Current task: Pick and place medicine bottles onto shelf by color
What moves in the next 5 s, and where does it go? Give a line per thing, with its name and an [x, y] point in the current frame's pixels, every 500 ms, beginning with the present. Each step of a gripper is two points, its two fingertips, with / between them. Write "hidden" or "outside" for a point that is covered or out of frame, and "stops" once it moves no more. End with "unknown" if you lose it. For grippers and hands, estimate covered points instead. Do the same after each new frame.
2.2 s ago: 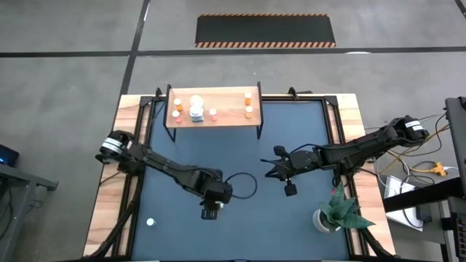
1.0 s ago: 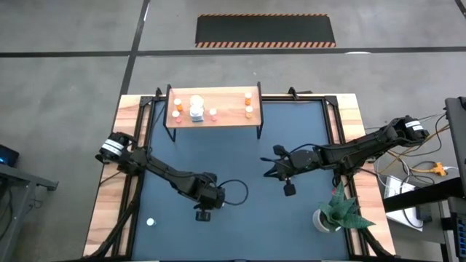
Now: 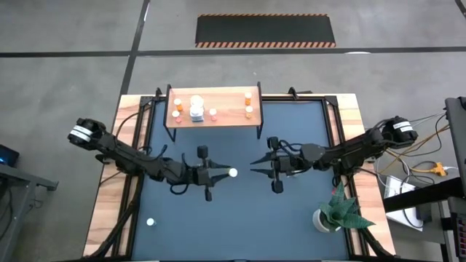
yellow bottle with white cap: [232, 174] [234, 163] [236, 157] [236, 156] [236, 156] [236, 156] [235, 151] [226, 130] [214, 100] [213, 94] [213, 99]
robot's left gripper: [231, 168]/[231, 172] [231, 153]/[233, 158] [234, 152]/[235, 156] [234, 151]/[235, 155] [234, 152]/[236, 156] [234, 151]/[236, 159] [225, 144]/[228, 155] [207, 133]/[210, 144] [193, 124]/[198, 135] [187, 121]/[194, 133] [187, 121]/[193, 133]
robot's right gripper: [251, 168]/[250, 164] [245, 163]/[244, 152] [235, 158]/[236, 147] [235, 157]/[236, 148] [235, 155]/[236, 150] [235, 155]/[236, 150] [236, 152]/[237, 147] [226, 131]/[227, 125] [213, 93]/[214, 89] [212, 92]/[213, 89] [213, 98]/[213, 94]

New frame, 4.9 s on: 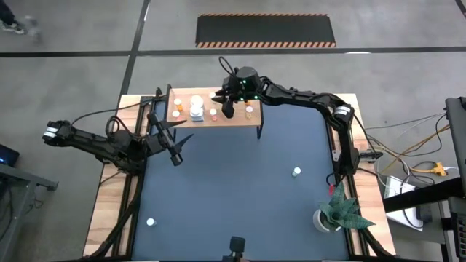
robot's right gripper: [212, 97]/[213, 93] [213, 100]/[213, 96] [214, 102]/[215, 97] [215, 101]/[216, 95] [222, 100]/[223, 95] [223, 100]/[223, 100] [220, 99]/[220, 99] [220, 99]/[220, 99] [217, 99]/[217, 99] stops

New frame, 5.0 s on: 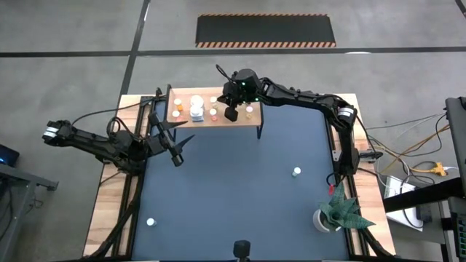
robot's left gripper: [188, 122]/[194, 134] [190, 124]/[196, 136] [210, 150]/[210, 163] [194, 188]/[198, 195] [160, 216]/[166, 220] [143, 218]/[154, 226] [146, 218]/[154, 224] [157, 228]/[161, 231] [210, 217]/[211, 221] [229, 159]/[230, 164] [230, 113]/[230, 118]
robot's right gripper: [217, 98]/[217, 98] [225, 108]/[225, 108] [245, 147]/[245, 147] [254, 157]/[254, 157] [254, 159]/[254, 159] [255, 160]/[255, 160] [255, 160]/[255, 160] [255, 160]/[255, 160] [258, 162]/[258, 162] [260, 161]/[260, 161] [262, 161]/[262, 161]

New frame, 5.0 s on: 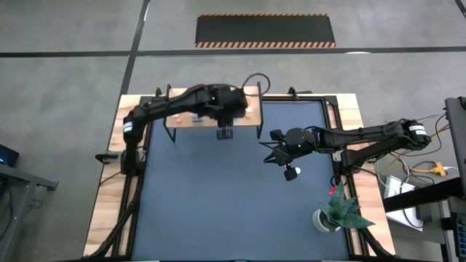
robot's left gripper: [230, 113]/[230, 118] [228, 111]/[228, 116] [225, 112]/[226, 119] [228, 110]/[229, 117] [227, 109]/[228, 116] [233, 127]/[233, 128] [231, 117]/[231, 117] [233, 121]/[233, 122] [234, 157]/[234, 157] [227, 161]/[227, 161] [225, 157]/[225, 157]
robot's right gripper: [262, 161]/[262, 161] [262, 161]/[262, 161] [262, 161]/[262, 161] [262, 161]/[262, 161] [262, 161]/[262, 161] [262, 161]/[262, 161] [262, 161]/[262, 161] [262, 161]/[262, 161] [263, 162]/[263, 162] [279, 164]/[279, 164] [293, 167]/[293, 167]

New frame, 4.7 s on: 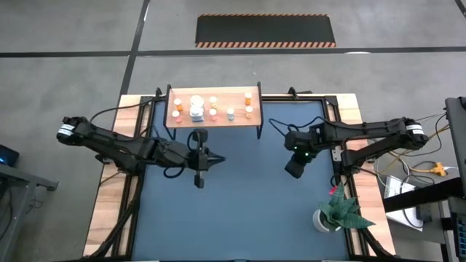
light blue bottle with white cap: hidden hidden hidden hidden hidden hidden [249, 165] [241, 163] [234, 160] stops
robot's left gripper: [225, 158]/[225, 158] [224, 155]/[224, 155] [221, 151]/[221, 151] [216, 147]/[216, 147] [215, 147]/[215, 148] [214, 148]/[214, 148] [215, 150]/[215, 150] [224, 155]/[225, 164] [232, 151]/[233, 162] [233, 155]/[233, 165] [233, 156]/[233, 160]
robot's right gripper: [290, 165]/[290, 165] [295, 170]/[296, 169] [291, 173]/[298, 165] [291, 176]/[297, 169] [293, 175]/[296, 171] [290, 175]/[293, 171] [263, 170]/[264, 165] [238, 163]/[238, 157] [235, 161]/[235, 156] stops

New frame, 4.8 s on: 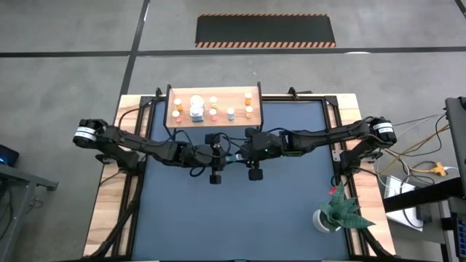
light blue bottle with white cap: [234, 158] [235, 156] [236, 154] [237, 152] [237, 152] [237, 151] [238, 147] [237, 131] [229, 103] [229, 90] [230, 93]
robot's left gripper: [233, 157]/[233, 161] [235, 155]/[235, 160] [235, 149]/[236, 154] [238, 149]/[239, 154] [238, 148]/[239, 153] [238, 148]/[239, 153] [234, 144]/[236, 155] [216, 135]/[218, 149] [204, 122]/[209, 135] stops
robot's right gripper: [234, 160]/[233, 154] [238, 157]/[237, 145] [241, 155]/[240, 143] [231, 154]/[231, 142] [232, 153]/[232, 142] [232, 150]/[232, 145] [233, 150]/[233, 144] [233, 129]/[233, 123] [223, 102]/[224, 96] [224, 89]/[225, 85] [225, 93]/[226, 89]

